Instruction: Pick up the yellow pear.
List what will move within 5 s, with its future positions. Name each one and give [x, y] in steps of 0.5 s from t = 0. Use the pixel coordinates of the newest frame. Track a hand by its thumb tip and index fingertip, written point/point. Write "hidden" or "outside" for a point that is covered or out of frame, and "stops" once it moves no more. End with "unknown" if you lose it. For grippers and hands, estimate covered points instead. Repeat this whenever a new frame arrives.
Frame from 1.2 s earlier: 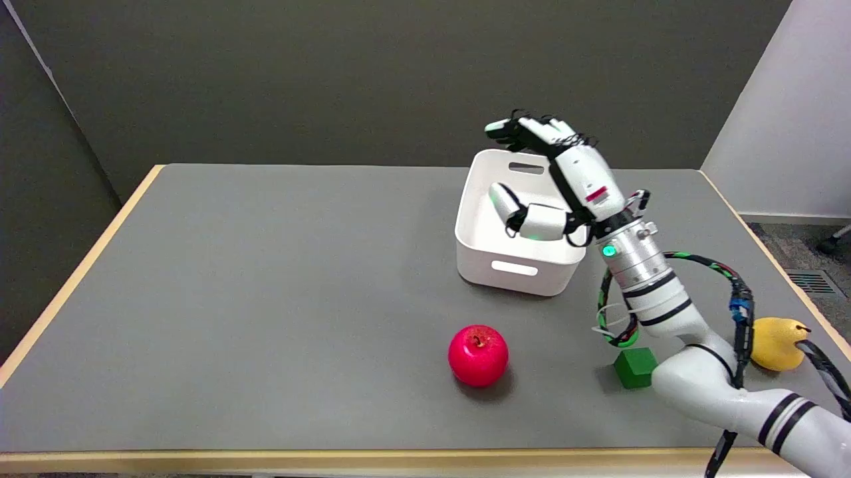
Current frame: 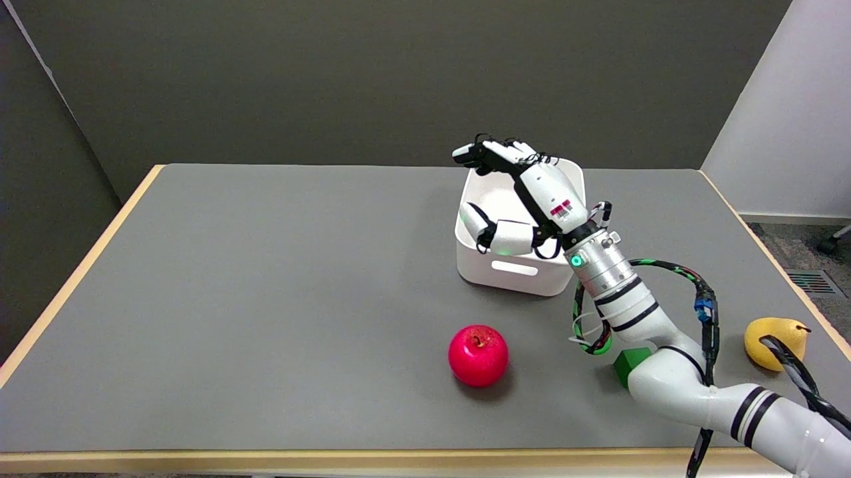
five-fingered robot hand: [465, 207]/[453, 155] [472, 239]/[460, 178] [479, 271]/[467, 201] [498, 301]/[488, 221] [587, 309]/[589, 225] [673, 293]/[695, 222] [735, 286]/[789, 223] [789, 288]/[832, 232] [814, 292]/[850, 244] [796, 300]/[850, 257] [785, 306]/[845, 269]

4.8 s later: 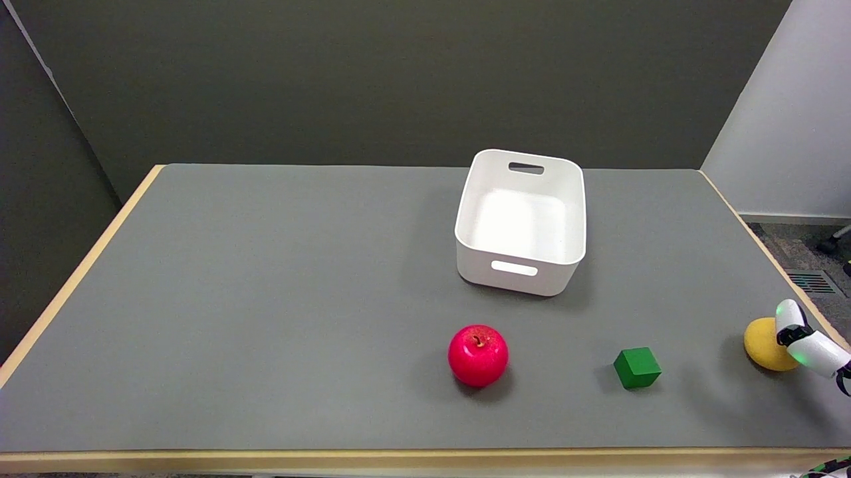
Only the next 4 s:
yellow pear: [777, 344] [777, 344] [777, 344] [777, 344] [777, 344] [769, 336] [784, 298] [799, 260] [814, 222]
five-fingered robot hand: [786, 304]/[850, 264] [785, 308]/[839, 276] [802, 313]/[844, 292] [790, 311]/[818, 289] [766, 304]/[785, 284] [735, 315]/[767, 283] [748, 274]/[779, 251] [760, 234]/[791, 219] [773, 194]/[803, 187]

